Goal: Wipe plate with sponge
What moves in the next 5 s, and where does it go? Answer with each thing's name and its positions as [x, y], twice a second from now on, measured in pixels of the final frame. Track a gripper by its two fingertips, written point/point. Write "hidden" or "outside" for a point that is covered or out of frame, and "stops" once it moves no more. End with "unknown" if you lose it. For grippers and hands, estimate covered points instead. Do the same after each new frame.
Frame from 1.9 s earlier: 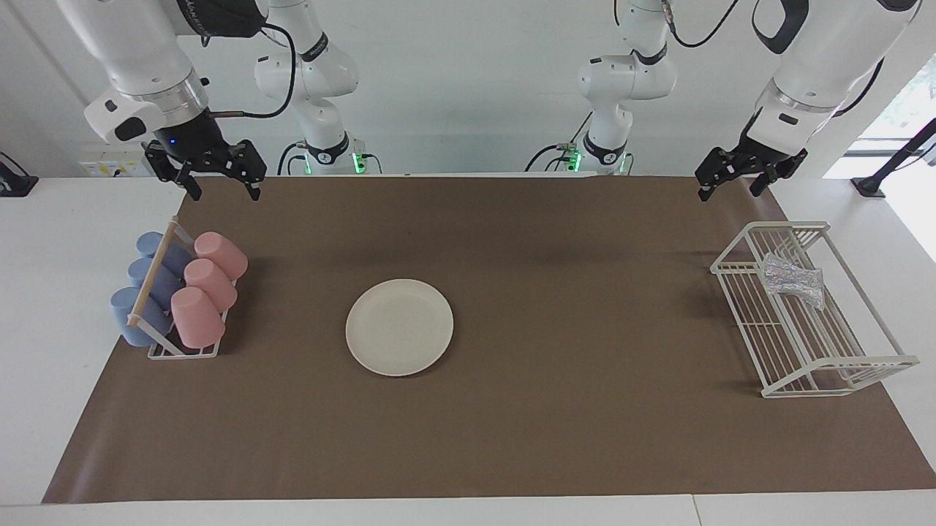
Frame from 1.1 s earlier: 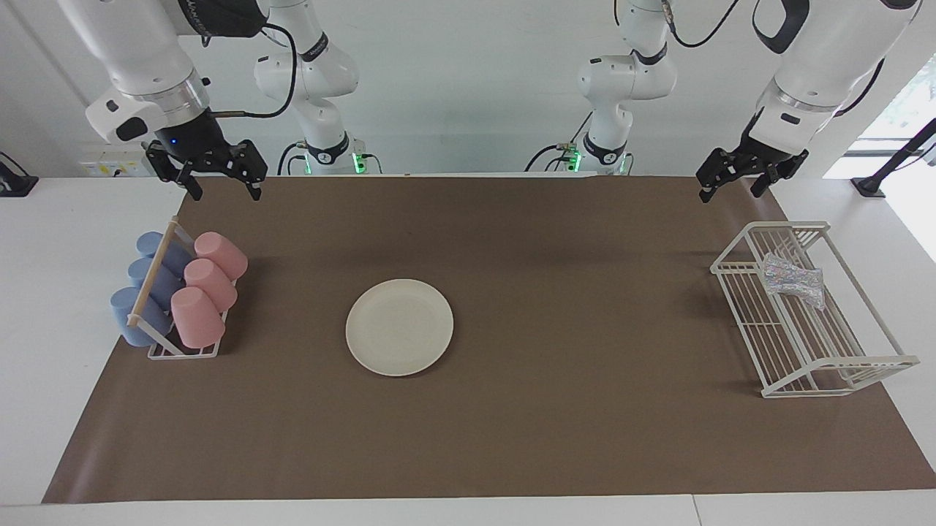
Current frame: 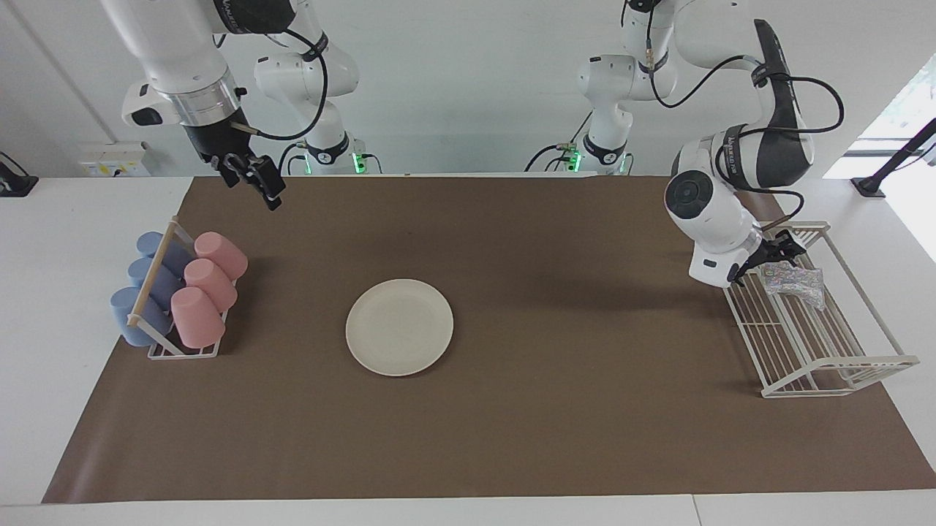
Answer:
silver mesh sponge: [791, 281] [791, 281] [797, 285] [800, 285] [782, 278] [703, 248] [633, 225] [572, 208] [539, 196] [536, 192] [541, 186]
robot's left gripper: [746, 280]/[794, 261] [753, 284]/[795, 265] [775, 277]/[778, 276] [784, 276]/[786, 275] [775, 239]/[777, 238] [697, 220]/[698, 220] [628, 204]/[628, 204] [578, 191]/[578, 191] [564, 180]/[564, 181] stops
robot's right gripper: [233, 186]/[273, 206] [283, 175]/[301, 208] [311, 169]/[316, 206] [341, 172]/[339, 209] [361, 168]/[361, 204] [375, 164]/[377, 200] [439, 156]/[441, 192] [512, 155]/[519, 188] [525, 162]/[533, 193] [528, 170]/[538, 201] [532, 179]/[537, 191]

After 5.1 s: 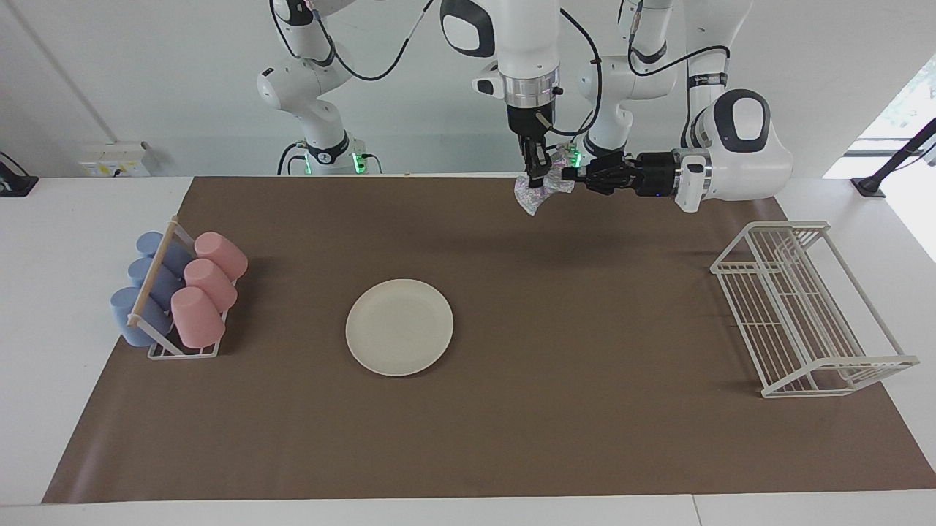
silver mesh sponge: [543, 184] [543, 184] [504, 215] [449, 277] [427, 296] [394, 315] [397, 319] [422, 313] [388, 325] [423, 312] [432, 306]
robot's left gripper: [565, 175]/[565, 175] [565, 171]/[564, 178] [586, 172]/[589, 192] [621, 203]/[639, 218] [652, 232]/[685, 238] [659, 234]/[693, 240] stops
robot's right gripper: [534, 182]/[537, 187] [535, 184]/[536, 186] [495, 218]/[496, 220] [436, 287]/[437, 290] [417, 301]/[418, 303] [390, 323]/[391, 324] [385, 324]/[386, 326] [420, 316]/[421, 318] [375, 332]/[376, 334] [414, 319]/[416, 320] [425, 310]/[427, 312]

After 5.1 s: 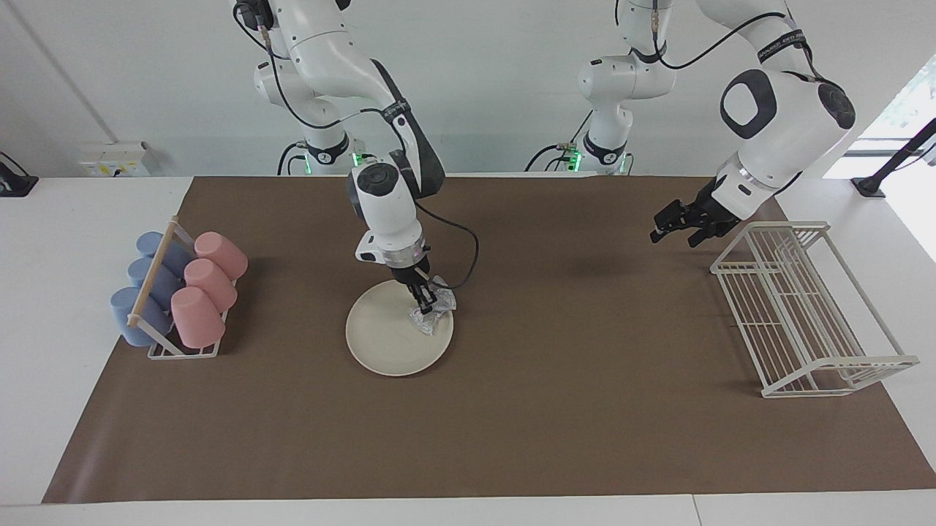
silver mesh sponge: [433, 305] [436, 238] [459, 190] [500, 186] [509, 191] [509, 191] [509, 191] [508, 193] [507, 193] [519, 198] [570, 221]
robot's left gripper: [655, 240]/[689, 243] [633, 233]/[659, 239] [622, 215]/[630, 225] [608, 196]/[608, 210] [559, 195]/[565, 206] [537, 194]/[544, 201] [528, 185]/[535, 191] [528, 186]/[529, 187] [530, 186]/[530, 186] [550, 197]/[550, 197] [610, 225]/[610, 224]
robot's right gripper: [425, 306]/[427, 308] [421, 227]/[423, 229] [470, 186]/[471, 189] [503, 193]/[504, 195] [502, 194]/[503, 197] [502, 195]/[503, 197] [501, 195]/[503, 197] [501, 195]/[502, 197] [498, 194]/[501, 200] [457, 181]/[479, 210] [331, 188]/[368, 213]

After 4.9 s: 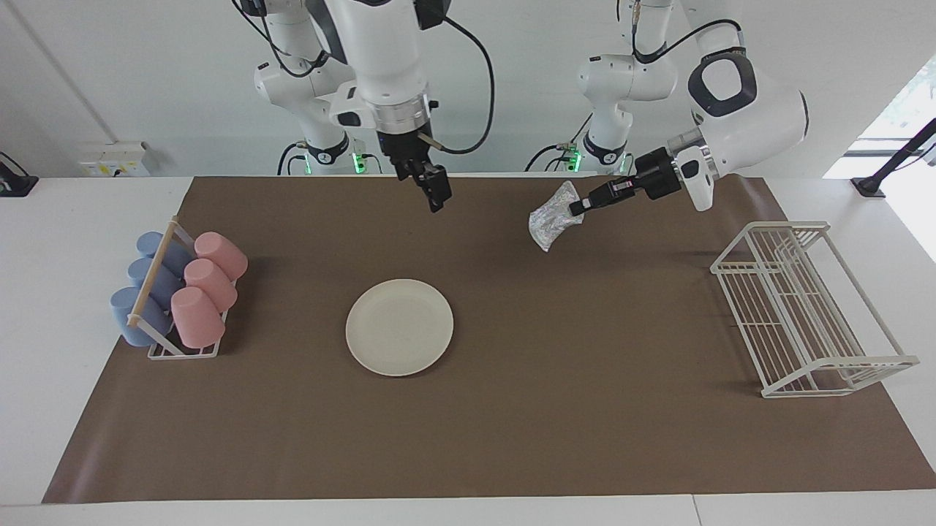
silver mesh sponge: [554, 216] [609, 235] [741, 251] [796, 249] [798, 285] [796, 290] stops
robot's left gripper: [590, 218]/[591, 218] [660, 239]/[661, 239] [738, 239]/[740, 239] [796, 247]/[797, 247] [781, 282]/[782, 281] [776, 288]/[778, 286] [761, 298]/[790, 275] [749, 290]/[795, 263] [736, 237]/[782, 219] [711, 192]/[755, 180] [710, 196]/[752, 186]
robot's right gripper: [370, 184]/[403, 211] [252, 190]/[299, 204] [209, 188]/[266, 192] [194, 175]/[252, 176] [167, 170]/[225, 167] [188, 195]/[241, 192] stops

